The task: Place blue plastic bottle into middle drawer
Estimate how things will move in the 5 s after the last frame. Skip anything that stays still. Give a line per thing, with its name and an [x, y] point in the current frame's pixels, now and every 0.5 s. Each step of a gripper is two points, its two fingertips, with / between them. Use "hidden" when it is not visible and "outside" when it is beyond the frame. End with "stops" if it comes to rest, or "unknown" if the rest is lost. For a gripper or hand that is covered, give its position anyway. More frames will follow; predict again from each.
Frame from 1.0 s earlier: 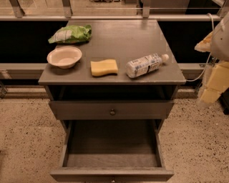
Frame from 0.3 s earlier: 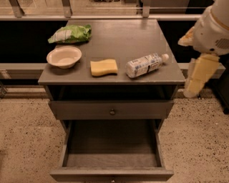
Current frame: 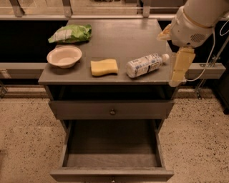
clear plastic bottle with blue and white label: [146, 65] [146, 65] [146, 65] [147, 65] [150, 63] [158, 74] [165, 112] [163, 148] [163, 164] [156, 160] [138, 149]
robot gripper with yellow fingers: [157, 38]/[173, 85] [141, 41]/[161, 79] [136, 50]/[153, 78] [139, 57]/[148, 76] [142, 55]/[147, 73] [151, 65]/[151, 86] [158, 105]/[156, 124] [155, 141]/[156, 159] [155, 157]/[157, 175] [148, 153]/[150, 171] [133, 144]/[133, 159]

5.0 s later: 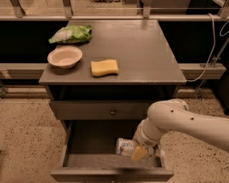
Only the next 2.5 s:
clear plastic bottle with blue and white label: [138, 149] [128, 146] [127, 147] [125, 147] [123, 147] [119, 150]
robot gripper with yellow fingers: [133, 144]/[133, 159] [123, 141]/[122, 155] [121, 142]/[120, 154] [120, 142]/[119, 154] [119, 142]/[117, 153] [121, 136]/[117, 158]

